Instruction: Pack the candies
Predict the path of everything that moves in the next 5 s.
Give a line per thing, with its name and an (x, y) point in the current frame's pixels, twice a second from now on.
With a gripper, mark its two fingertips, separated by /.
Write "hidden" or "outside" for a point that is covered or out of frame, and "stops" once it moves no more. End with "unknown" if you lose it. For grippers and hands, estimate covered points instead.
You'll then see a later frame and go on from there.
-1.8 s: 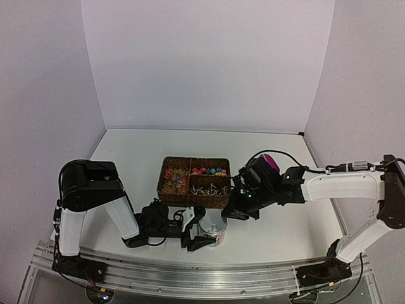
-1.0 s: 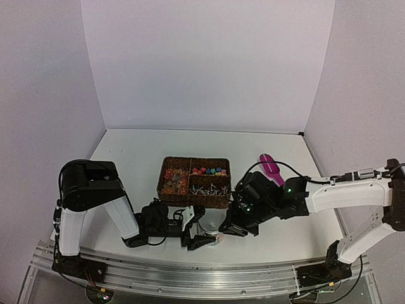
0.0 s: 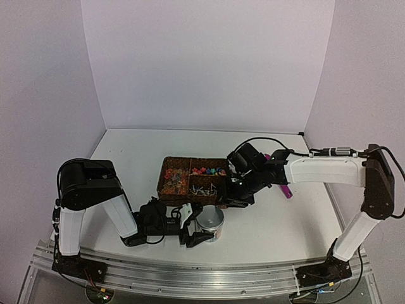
clear candy jar: (209, 224) (209, 224) (212, 228) (212, 229) (211, 229) (209, 219) (209, 219) (209, 219) stops
silver jar lid: (210, 217) (210, 217) (212, 221) (212, 222) (211, 222) (209, 212) (209, 212) (209, 212) stops
robot's left gripper: (207, 215)/(213, 234) (207, 215)/(213, 234) (209, 218)/(214, 238) (209, 218)/(215, 238) (210, 219)/(214, 239) (206, 210)/(213, 228) (206, 210)/(213, 228) (206, 211)/(213, 229) (206, 210)/(213, 229) stops
robot's right gripper: (216, 202)/(226, 204) (214, 206)/(219, 207) (220, 215)/(224, 215) (222, 219)/(225, 220) (220, 227)/(224, 228) (208, 260)/(215, 262) (227, 200)/(234, 206) (213, 198)/(218, 199) (215, 203)/(217, 203) (223, 223)/(225, 223) (226, 213)/(230, 214)

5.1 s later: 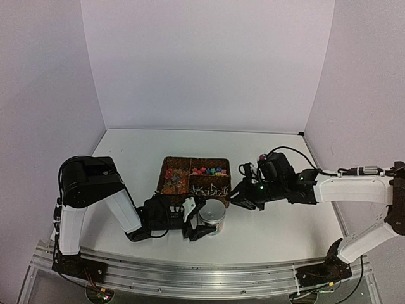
clear candy jar: (211, 218) (211, 219) (211, 219) (215, 225) (216, 227) (216, 228) (215, 227) (214, 225) (211, 218) stops
silver jar lid: (212, 211) (212, 212) (212, 212) (215, 219) (216, 221) (217, 221) (216, 220) (214, 218) (212, 211) stops
robot's left gripper: (208, 209)/(215, 228) (209, 210)/(215, 229) (208, 209)/(215, 228) (212, 215)/(217, 235) (214, 217)/(218, 237) (215, 218)/(218, 237) (214, 217)/(217, 236) (212, 214)/(216, 234) (208, 206)/(214, 225) stops
robot's right gripper: (227, 198)/(231, 201) (216, 199)/(219, 201) (217, 200)/(218, 200) (222, 208)/(223, 209) (224, 214)/(227, 215) (226, 221)/(230, 223) (224, 228)/(228, 231) (221, 239)/(225, 243) (236, 204)/(244, 210) (224, 200)/(229, 201) (220, 202)/(222, 203)

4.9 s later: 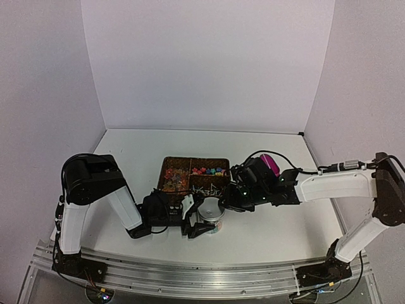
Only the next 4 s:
clear candy jar: (210, 216) (212, 219) (213, 219) (213, 221) (213, 224) stops
silver jar lid: (211, 209) (212, 213) (213, 212) (213, 214) (213, 217) stops
robot's left gripper: (208, 208)/(214, 226) (209, 209)/(215, 228) (211, 211)/(216, 230) (211, 211)/(215, 231) (212, 211)/(213, 237) (205, 208)/(206, 235) (169, 171)/(179, 193) (92, 157)/(112, 156) (82, 170)/(103, 166)
robot's right gripper: (219, 203)/(223, 204) (223, 206)/(223, 206) (218, 227)/(222, 228) (231, 187)/(237, 193) (243, 176)/(251, 181) (244, 170)/(254, 174) (279, 132)/(291, 140) (303, 152)/(323, 160) (300, 164)/(321, 169)

